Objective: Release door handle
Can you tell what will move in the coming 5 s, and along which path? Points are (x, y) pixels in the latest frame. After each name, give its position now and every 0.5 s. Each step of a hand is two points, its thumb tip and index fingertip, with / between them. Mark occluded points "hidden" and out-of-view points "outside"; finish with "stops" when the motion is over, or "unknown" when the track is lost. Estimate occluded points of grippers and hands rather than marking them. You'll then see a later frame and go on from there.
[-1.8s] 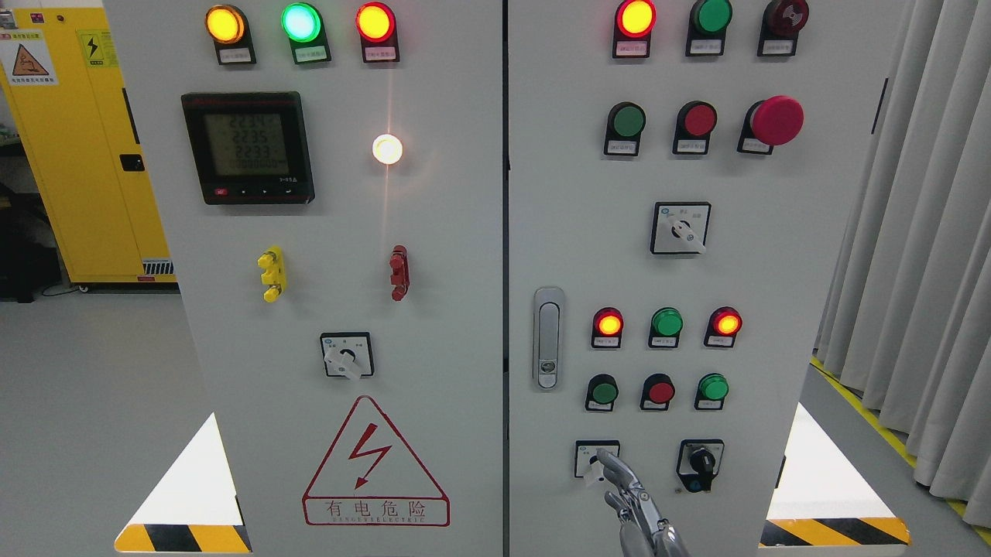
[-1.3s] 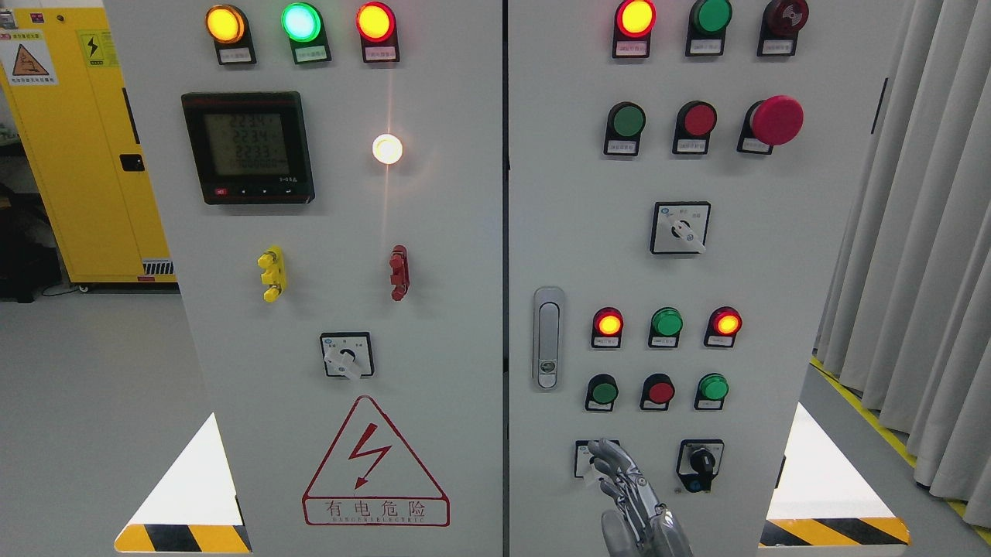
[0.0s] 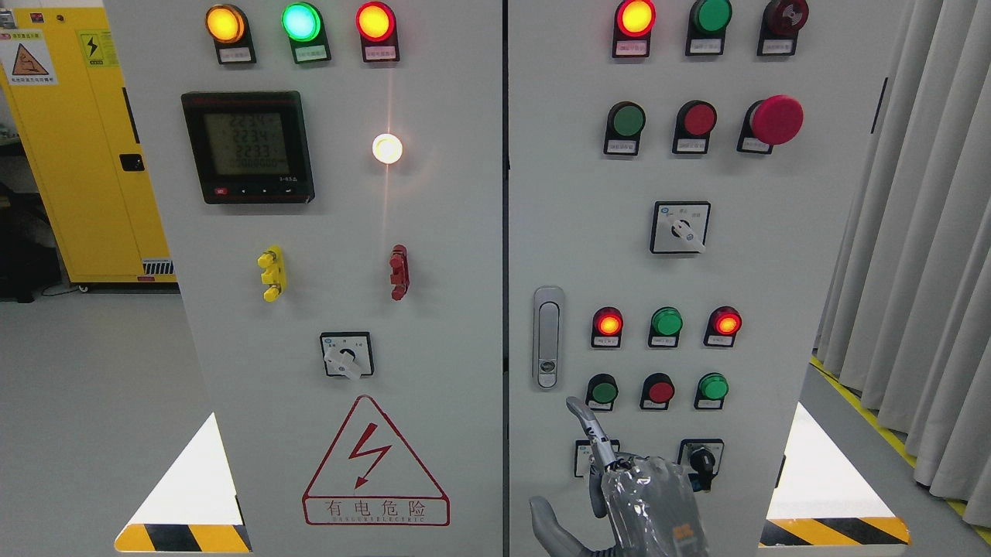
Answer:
grey five-fingered robot hand: (537, 500)/(570, 399) (530, 486)/(560, 390) (522, 471)/(551, 380) (518, 464)/(546, 374) (517, 460)/(546, 371) stops

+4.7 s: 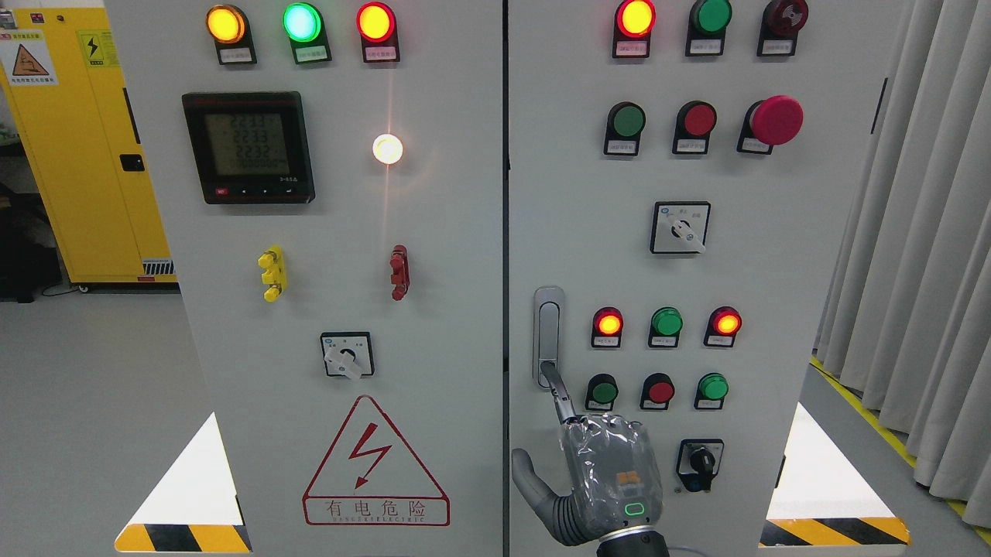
grey five-fingered robot hand: (519, 452)/(547, 365) (520, 455)/(547, 365) (520, 457)/(547, 366) (520, 459)/(547, 368) (520, 462)/(546, 372) (520, 466)/(545, 377) (523, 461)/(549, 375) (527, 456)/(547, 393) (539, 440)/(558, 422) (527, 433)/(570, 444) (519, 404)/(571, 426)

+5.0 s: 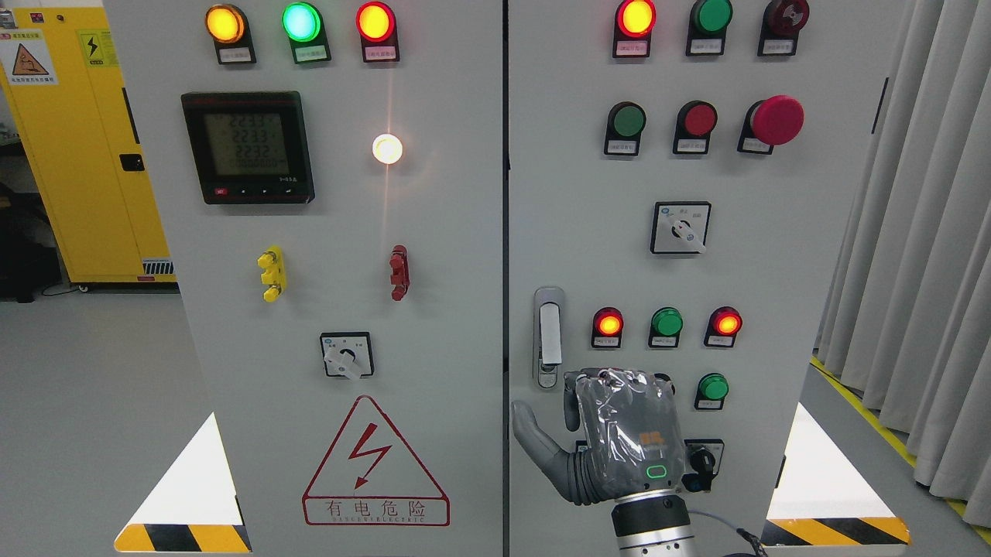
grey five-fingered robot hand: (519, 404)/(571, 425) (526, 374)/(576, 396) (528, 361)/(574, 382) (528, 360)/(572, 380) (528, 358)/(569, 378) (528, 355)/(569, 378) (528, 354)/(570, 378) (530, 354)/(570, 378) (533, 356)/(573, 379) stops

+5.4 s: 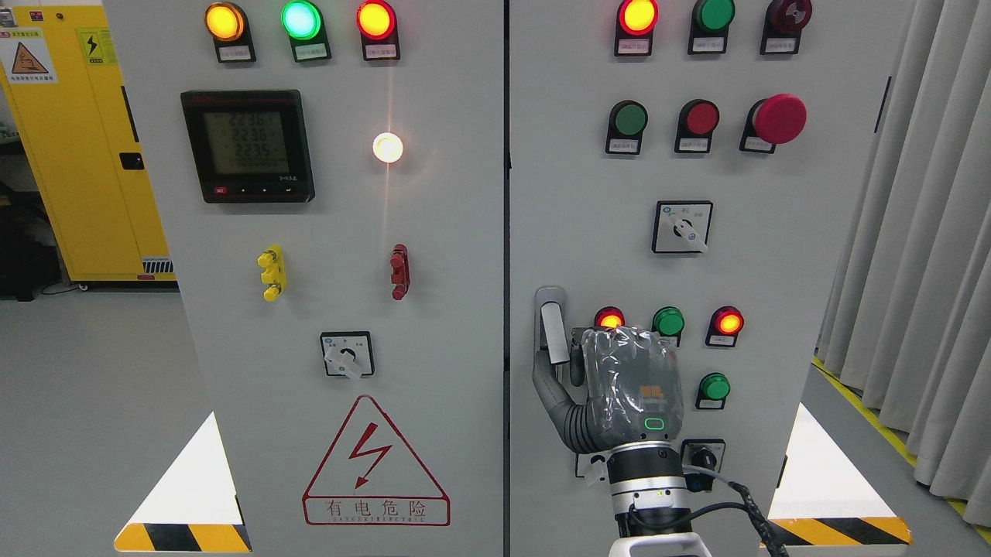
grey five-fingered robot hand: (540, 353)/(578, 381) (542, 351)/(579, 381) (545, 351)/(582, 381) (547, 350)/(585, 381) (548, 350)/(587, 381) (549, 350)/(588, 381) (554, 348)/(592, 380) (560, 347)/(596, 379) (565, 344)/(598, 377) stops

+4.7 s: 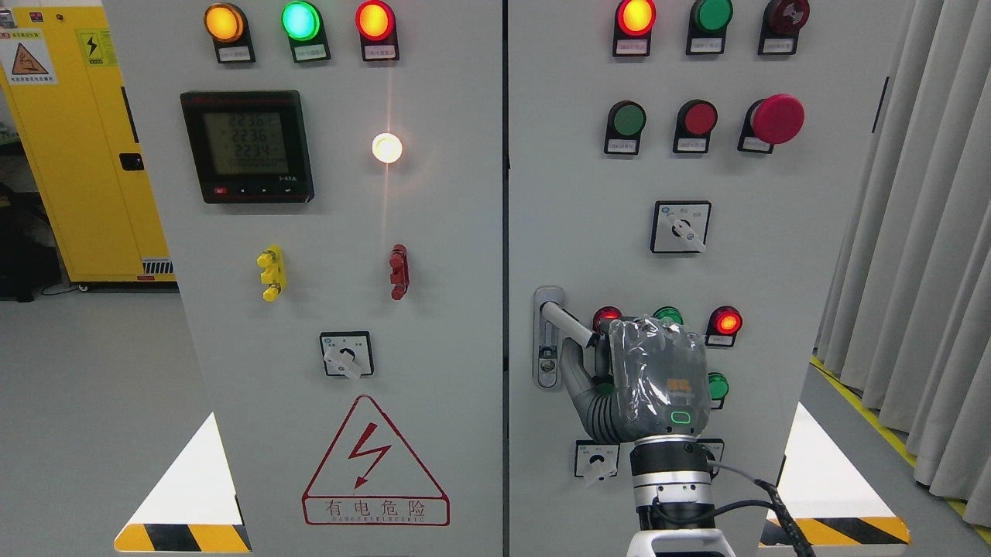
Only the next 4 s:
grey five-fingered robot hand: (568, 340)/(601, 374) (571, 339)/(604, 371) (574, 337)/(606, 369) (577, 335)/(608, 367) (578, 334)/(610, 367) (585, 353)/(615, 386) (608, 390)/(627, 402) (646, 408)/(661, 397) (682, 408)/(704, 344)

